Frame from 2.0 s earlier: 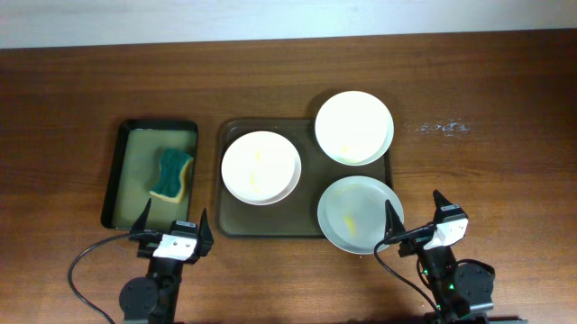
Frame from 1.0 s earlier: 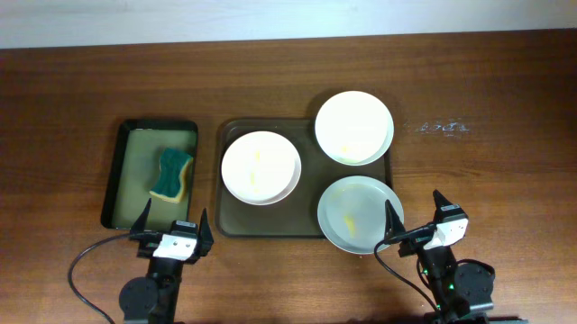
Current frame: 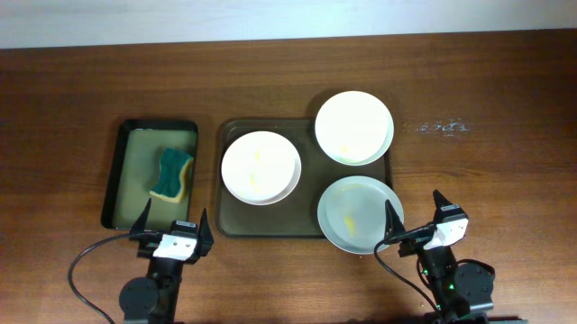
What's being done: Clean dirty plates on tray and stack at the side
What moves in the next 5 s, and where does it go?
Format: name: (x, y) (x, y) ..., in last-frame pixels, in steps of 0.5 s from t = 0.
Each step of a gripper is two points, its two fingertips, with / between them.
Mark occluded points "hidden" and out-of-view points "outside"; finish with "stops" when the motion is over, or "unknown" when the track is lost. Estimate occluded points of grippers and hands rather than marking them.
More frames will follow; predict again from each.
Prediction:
green and yellow sponge: (171, 175) (171, 175) (171, 175) (171, 175) (171, 175) (171, 175) (171, 175) (169, 167) (199, 161) (252, 159) (250, 163)
robot's left gripper: (151, 201)/(201, 209) (158, 198)/(208, 208) (131, 157)/(190, 166) (153, 119)/(201, 126) (115, 132)/(163, 125) (124, 145)/(168, 138) (157, 173)/(184, 173) (175, 177)/(175, 177) (198, 126)/(198, 126) (254, 156)/(254, 156) (264, 179)/(264, 179)
robot's right gripper: (389, 201)/(433, 192) (389, 200)/(434, 191) (417, 159)/(474, 149) (363, 120)/(403, 117) (290, 153)/(305, 153) (297, 170)/(298, 170) stops

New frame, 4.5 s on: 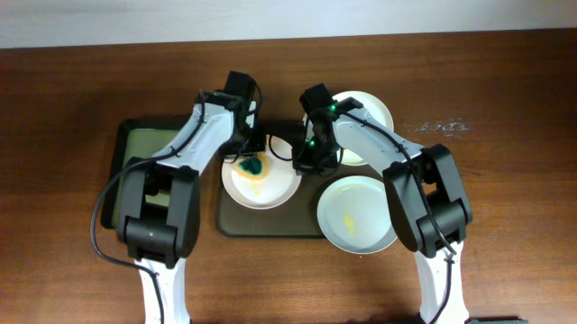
green and yellow sponge: (252, 159) (250, 163) (247, 166) (247, 167) (255, 155) (266, 148) (253, 163) (262, 167) (253, 180) (231, 146) (223, 132)
pale pink plate: (261, 172) (261, 172) (261, 172) (262, 171) (265, 165) (262, 165) (256, 183) (258, 179) (259, 189) (264, 187) (272, 181)
cream white plate: (353, 128) (350, 128) (347, 128) (344, 129) (341, 130) stops
robot's left gripper: (254, 156)/(254, 156) (264, 179)/(264, 179) (244, 163)/(244, 163) (246, 167)/(246, 167) (254, 148)/(254, 148) (283, 143)/(283, 143) (252, 177)/(252, 177) (248, 155)/(248, 155) (270, 180)/(270, 180) (227, 126)/(227, 126) (227, 128)/(227, 128)
robot's right gripper: (297, 172)/(298, 172) (297, 171)/(298, 171) (298, 185)/(298, 185) (295, 188)/(295, 188) (297, 187)/(297, 187) (297, 187)/(298, 187) (294, 190)/(294, 190) (293, 187)/(294, 187) (294, 190)/(294, 190) (294, 188)/(294, 188) (333, 165)/(333, 165)

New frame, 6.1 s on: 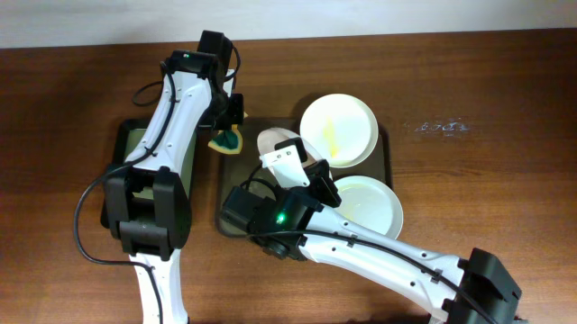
green and yellow sponge: (228, 133) (228, 133) (228, 133) (228, 133) (228, 133) (228, 133) (229, 133) (226, 129) (213, 112) (222, 120) (231, 128)
pale pink plate: (293, 160) (294, 154) (338, 139) (409, 136) (425, 152) (436, 162) stops
light blue plate: (360, 214) (360, 214) (360, 214) (360, 214) (360, 214) (360, 215) (361, 216) (320, 194) (272, 184) stops
robot's left gripper: (228, 127)/(228, 127) (227, 127)/(227, 127) (228, 126)/(228, 126) (228, 126)/(228, 126) (228, 126)/(228, 126) (228, 126)/(228, 126) (229, 126)/(229, 126) (228, 123)/(228, 123) (212, 106)/(212, 106) (219, 122)/(219, 122) (238, 122)/(238, 122)
robot's right gripper: (325, 162)/(326, 162) (327, 157)/(327, 157) (334, 165)/(334, 165) (480, 166)/(480, 166) (464, 185)/(474, 193) (397, 206)/(413, 210) (399, 219)/(400, 220) (344, 187)/(344, 187) (307, 192)/(312, 194) (306, 194)/(323, 195) (301, 187)/(316, 188)

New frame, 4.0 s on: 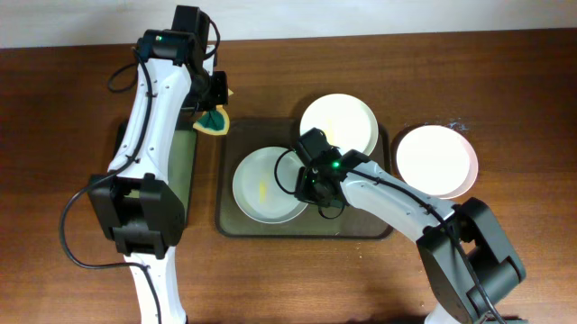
green and yellow sponge: (213, 112) (222, 120) (231, 128) (241, 135) (239, 151) (239, 162) (249, 171) (267, 182) (246, 184) (256, 174) (261, 169)
robot's left gripper: (212, 106)/(212, 106) (219, 122)/(219, 122) (238, 122)/(238, 122) (241, 130)/(241, 130) (240, 145)/(240, 145) (237, 166)/(237, 166) (259, 180)/(259, 180) (268, 174)/(268, 174) (244, 183)/(244, 183) (259, 172)/(259, 172) (262, 153)/(262, 153)

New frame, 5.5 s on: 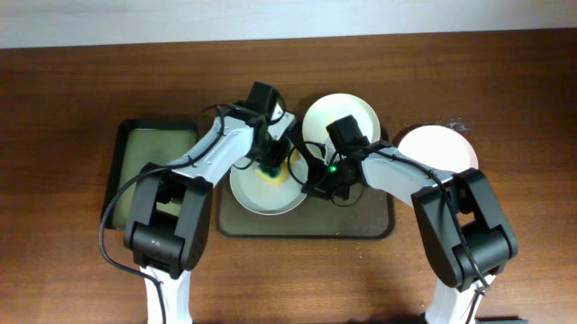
green and yellow sponge: (275, 166) (253, 199) (250, 170) (264, 195) (266, 184) (259, 153) (253, 159) (245, 169) (274, 176) (233, 144) (241, 150)
light blue plate: (270, 177) (262, 196) (262, 184) (264, 187) (269, 177) (275, 161) (268, 169) (257, 184) (264, 179) (268, 187) (318, 174)
robot's left gripper: (275, 158)/(275, 158) (257, 196)/(257, 196) (241, 166)/(241, 166) (271, 206)/(271, 206) (242, 192)/(242, 192) (250, 142)/(250, 142) (290, 166)/(290, 166) (231, 164)/(231, 164) (277, 174)/(277, 174) (230, 134)/(230, 134) (242, 143)/(242, 143)
robot's right gripper: (304, 192)/(304, 192) (300, 196)/(300, 196) (300, 194)/(300, 194) (300, 195)/(300, 196) (298, 196)/(299, 196) (301, 188)/(302, 188) (303, 191)/(303, 191) (296, 191)/(296, 191) (300, 193)/(301, 193) (304, 197)/(304, 197) (362, 184)/(363, 184)

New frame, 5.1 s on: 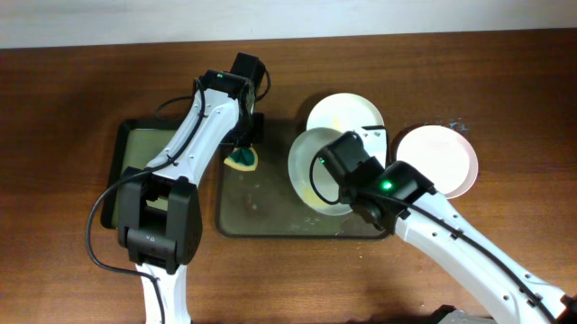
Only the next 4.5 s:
light blue plate: (328, 172) (328, 137) (348, 140) (367, 144) (412, 154) (437, 161) stops
cream white plate: (345, 130) (345, 130) (345, 130) (345, 130) (345, 130) (345, 130) (345, 130) (347, 134) (341, 150) (336, 159)
robot's right gripper: (368, 175)/(369, 175) (366, 152)/(367, 152) (360, 160)/(360, 160) (379, 167)/(379, 167) (473, 174)/(473, 175) (462, 133)/(476, 144) (369, 135)/(383, 140) (364, 159)/(377, 164) (350, 193)/(362, 197) (363, 155)/(380, 156)

